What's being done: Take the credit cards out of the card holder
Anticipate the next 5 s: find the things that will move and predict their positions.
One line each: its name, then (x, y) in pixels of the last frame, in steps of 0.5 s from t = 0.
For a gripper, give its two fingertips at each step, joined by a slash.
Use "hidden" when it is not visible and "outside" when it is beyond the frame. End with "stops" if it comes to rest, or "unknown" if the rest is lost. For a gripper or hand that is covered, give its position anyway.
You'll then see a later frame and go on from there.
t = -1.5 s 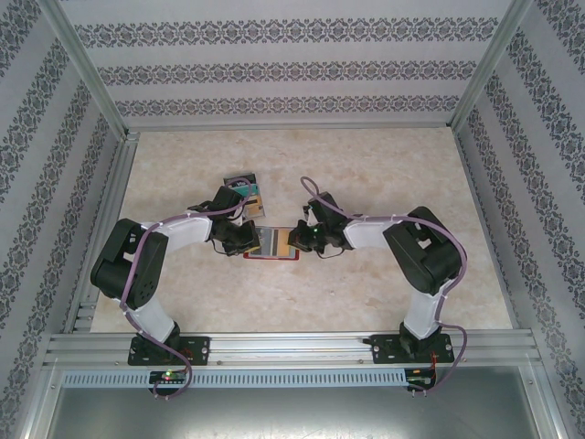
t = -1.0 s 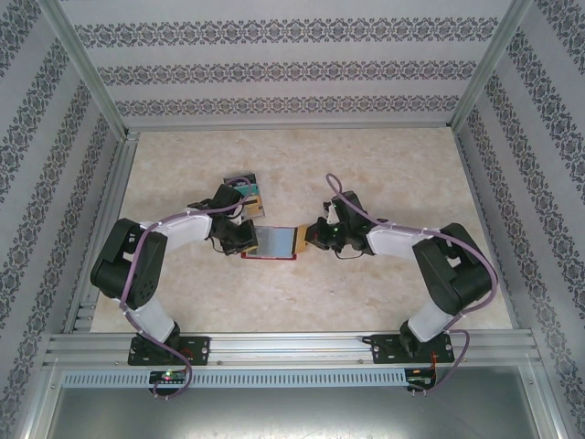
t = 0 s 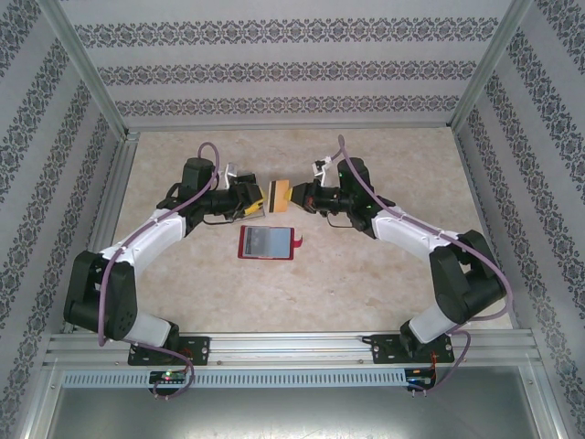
orange credit card: (282, 197) (278, 197) (274, 197) (267, 198) (257, 202) (253, 205) (251, 207) (251, 207) (250, 206) stops
robot's left gripper: (262, 202)/(266, 197) (265, 200)/(268, 195) (261, 201)/(264, 197) (262, 197)/(262, 197) (245, 197)/(245, 197) (249, 200)/(249, 201) (248, 200)/(248, 200) (246, 206)/(246, 206) (245, 200)/(246, 205) stops
robot's right gripper: (286, 197)/(286, 197) (280, 199)/(280, 200) (278, 198)/(278, 198) (274, 199)/(280, 206) (286, 198)/(303, 210) (299, 201)/(318, 210) (309, 199)/(328, 209) (310, 198)/(329, 209) (311, 200)/(329, 211) (311, 203)/(329, 215) (309, 205)/(327, 216)

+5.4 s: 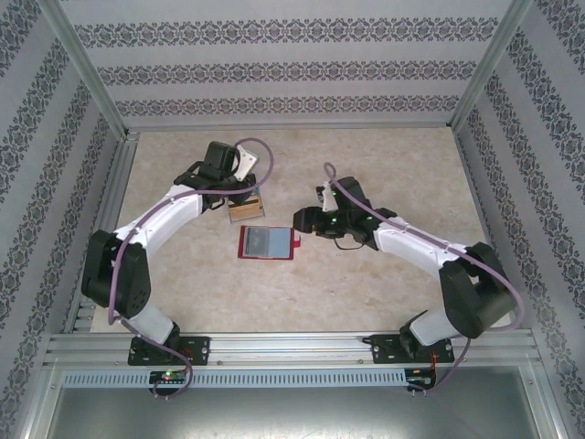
robot's left gripper: (240, 181)/(249, 187) (245, 226)/(252, 225) (252, 241)/(259, 239) (249, 244)/(257, 242) (261, 244)/(271, 240) (276, 234)/(285, 230) (264, 230)/(275, 226) (251, 240)/(262, 237) (247, 241)/(258, 238) (253, 243)/(265, 240) (257, 242)/(273, 237)
robot's right gripper: (293, 223)/(307, 227) (290, 244)/(292, 244) (295, 250)/(296, 250) (295, 250)/(296, 250) (295, 250)/(296, 250) (295, 250)/(296, 250) (294, 250)/(296, 250) (294, 250)/(296, 250) (294, 250)/(296, 250) (294, 250)/(296, 250) (293, 249)/(301, 249)

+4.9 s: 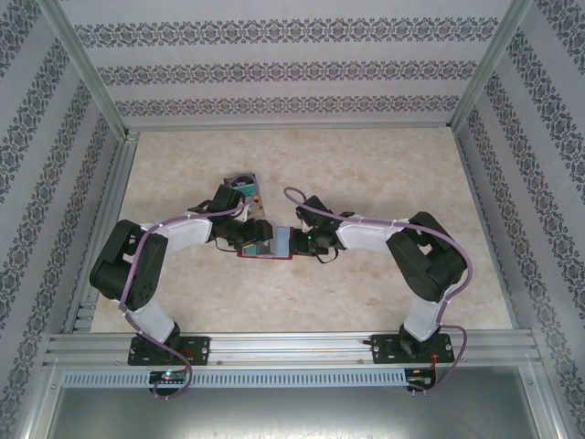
robot's left gripper: (256, 242)/(272, 238) (258, 242)/(276, 236) (246, 235)/(258, 231) (250, 244)/(252, 243) (250, 244)/(252, 243) (250, 243)/(250, 243) (250, 243)/(250, 243) (250, 243)/(250, 243) (249, 242)/(249, 242) (250, 243)/(251, 243) (253, 244)/(253, 244)
robot's right gripper: (293, 250)/(298, 250) (293, 242)/(306, 243) (286, 234)/(290, 235) (273, 241)/(276, 242) (268, 241)/(272, 243) (269, 240)/(270, 240) (269, 239)/(272, 241) (272, 241)/(272, 241) (277, 240)/(278, 240) (277, 240)/(277, 240) (273, 238)/(275, 239)

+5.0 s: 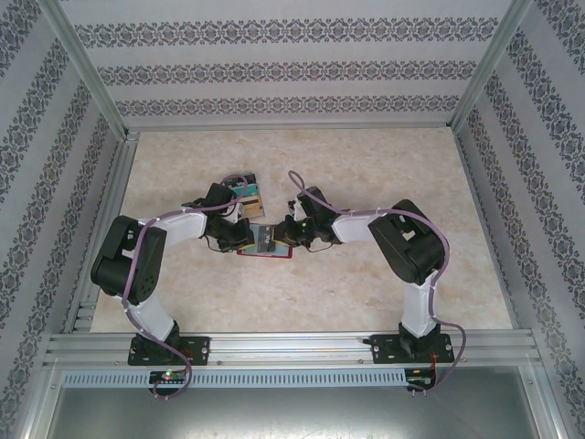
black VIP credit card: (269, 239) (282, 240) (289, 227) (278, 208) (273, 205) (267, 204) (245, 187) (241, 185) (238, 182) stops
robot's left gripper: (253, 244)/(253, 244) (252, 244)/(252, 244) (247, 231)/(254, 227) (263, 207)/(267, 202) (265, 204)/(267, 202) (263, 200)/(263, 200) (242, 188)/(242, 188) (235, 177)/(235, 177) (239, 178)/(239, 178) stops
robot's right gripper: (273, 238)/(275, 239) (286, 240)/(287, 240) (292, 227)/(292, 227) (282, 208)/(283, 208) (279, 206)/(280, 206) (278, 204)/(293, 216) (293, 200)/(311, 209) (301, 199)/(320, 207) (302, 203)/(321, 212) stops

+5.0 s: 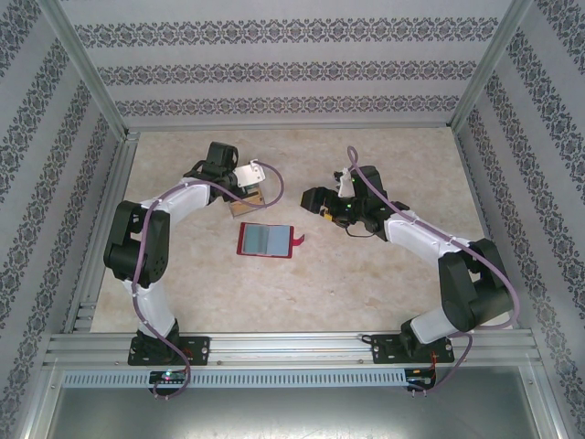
robot's left gripper: (241, 179)/(241, 180) (238, 171)/(240, 176) (233, 167)/(236, 172) (227, 159)/(233, 167) (207, 142)/(227, 148) (226, 217)/(238, 214) (237, 229)/(248, 224) (240, 232)/(251, 227) (245, 239)/(256, 234) (246, 245)/(258, 240) (244, 244)/(256, 240)
robot's right gripper: (301, 202)/(320, 213) (300, 202)/(319, 213) (300, 202)/(319, 214) (299, 202)/(318, 214) (281, 223)/(302, 226) (281, 246)/(293, 247) (286, 246)/(295, 247) stops

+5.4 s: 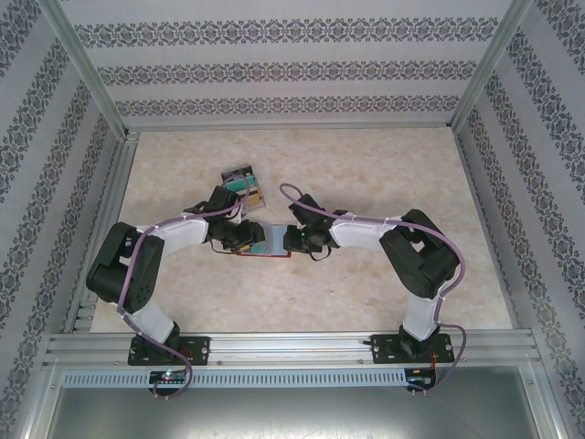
teal credit card: (255, 239) (255, 238) (254, 237) (255, 237) (258, 237) (261, 238) (261, 239) (265, 239) (269, 239) stops
robot's left gripper: (252, 245)/(264, 240) (261, 243)/(274, 237) (270, 236)/(283, 231) (244, 225)/(251, 222) (242, 240)/(248, 236) (248, 242)/(253, 239) (248, 242)/(252, 239) (248, 242)/(251, 240) (248, 242)/(250, 241) (251, 239)/(254, 237) (264, 245)/(267, 244)
robot's right gripper: (287, 246)/(293, 247) (287, 246)/(293, 247) (285, 245)/(294, 246) (289, 234)/(296, 236) (273, 234)/(279, 235) (271, 235)/(276, 237) (271, 239)/(274, 240) (273, 239)/(274, 239) (281, 239)/(282, 239) (284, 239)/(284, 240) (279, 237)/(284, 240)

